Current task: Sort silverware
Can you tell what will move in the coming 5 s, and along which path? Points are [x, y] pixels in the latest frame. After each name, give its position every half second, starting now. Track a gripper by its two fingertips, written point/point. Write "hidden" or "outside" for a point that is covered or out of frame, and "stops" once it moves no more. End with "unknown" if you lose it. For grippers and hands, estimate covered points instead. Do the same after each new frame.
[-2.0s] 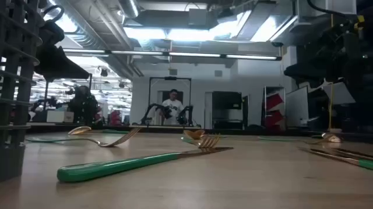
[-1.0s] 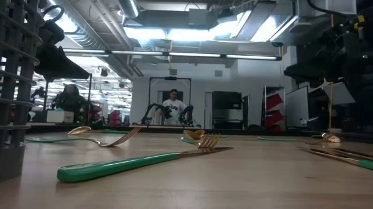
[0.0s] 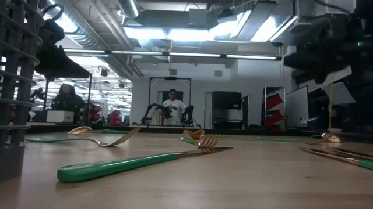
gold spoon with green handle: [328, 138] [328, 138] [328, 138] [328, 138] [328, 138] [328, 138] [331, 138] [339, 137] [306, 126] [237, 87] [183, 36]
robot's left gripper: [89, 76]/[89, 76] [91, 72]/[91, 72] [91, 72]/[91, 71] [91, 72]/[91, 71] [91, 72]/[91, 71] [91, 72]/[91, 71] [91, 72]/[91, 71] [91, 72]/[91, 71] [91, 72]/[91, 71] [93, 66]/[93, 65] [97, 27]/[95, 24]
robot's right gripper: [283, 56]/[283, 60] [301, 70]/[306, 73] [302, 97]/[308, 97] [315, 118]/[321, 117] [320, 127]/[327, 126] [324, 135]/[330, 133] [331, 140]/[332, 140] [335, 137]/[336, 137] [305, 129]/[305, 129] [219, 83]/[219, 83] [174, 6]/[174, 6]

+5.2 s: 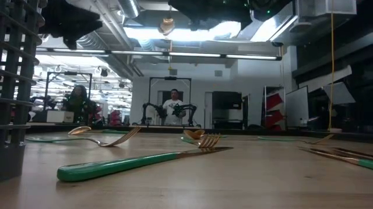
gold spoon with green handle: [170, 17] [157, 4] [154, 1] [157, 3] [158, 4] [158, 4] [158, 4] [152, 5] [140, 3] hidden hidden
robot's left gripper: [103, 23]/[101, 16] [126, 17]/[125, 11] [153, 18]/[154, 13] [155, 31]/[156, 26] [155, 28]/[155, 22] [155, 21]/[155, 16] [155, 19]/[155, 19] [146, 18]/[146, 18] [134, 3]/[134, 3] outside outside
robot's right gripper: outside outside outside outside outside outside outside outside outside [161, 8]/[161, 8] [180, 16]/[180, 16]

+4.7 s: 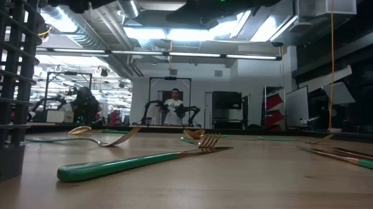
robot's left gripper: outside outside outside outside outside outside outside outside [115, 20]/[114, 20] [115, 39]/[115, 40] [115, 39]/[115, 39]
robot's right gripper: [167, 14]/[167, 15] [184, 17]/[184, 17] [189, 18]/[189, 18] [189, 18]/[189, 18] [189, 18]/[189, 18] [189, 18]/[189, 18] [192, 34]/[192, 34] [191, 81]/[191, 80] [198, 117]/[197, 114] [198, 127]/[197, 124] [200, 132]/[199, 128]

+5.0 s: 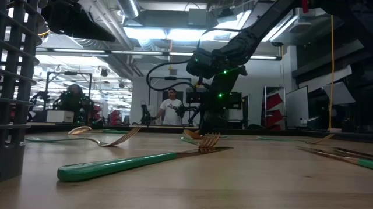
gold spoon with green handle: [205, 134] [203, 119] [196, 57] [192, 19] hidden hidden hidden hidden hidden hidden hidden
robot's right gripper: [200, 132]/[199, 128] [199, 129]/[199, 129] [195, 76]/[195, 77] outside outside outside outside outside outside outside outside

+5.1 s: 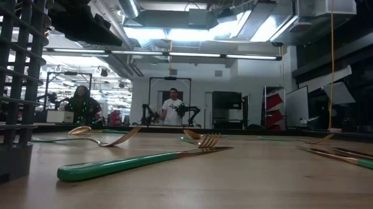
robot's left gripper: [121, 43]/[120, 43] [121, 44]/[119, 44] [121, 44]/[119, 44] [123, 46]/[122, 46] [125, 68]/[125, 68] [107, 88]/[108, 89] [104, 92]/[105, 93] [112, 111]/[114, 110] [119, 111]/[120, 110] stops
robot's right gripper: outside outside outside outside [213, 68]/[209, 79] [226, 90]/[222, 94] [245, 106]/[242, 111] [234, 105]/[232, 110] [198, 107]/[195, 108] [191, 120]/[190, 118] [190, 130]/[189, 127]

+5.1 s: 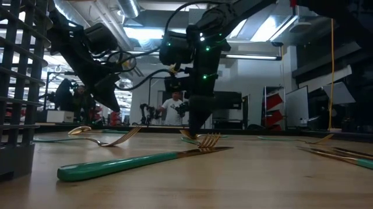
gold spoon with green handle: [202, 135] [200, 135] [207, 134] [206, 131] [208, 132] [213, 133] [215, 132] [219, 132] [228, 134] [225, 137] [225, 137]
robot's right gripper: [190, 131]/[190, 127] [187, 131]/[186, 130] [186, 138]/[186, 137] [188, 138]/[188, 138] [190, 133]/[190, 132] [193, 133]/[192, 132] [196, 135]/[196, 135] [199, 136]/[198, 135] [208, 133]/[206, 132] [217, 125]/[214, 125] [219, 131]/[216, 129]

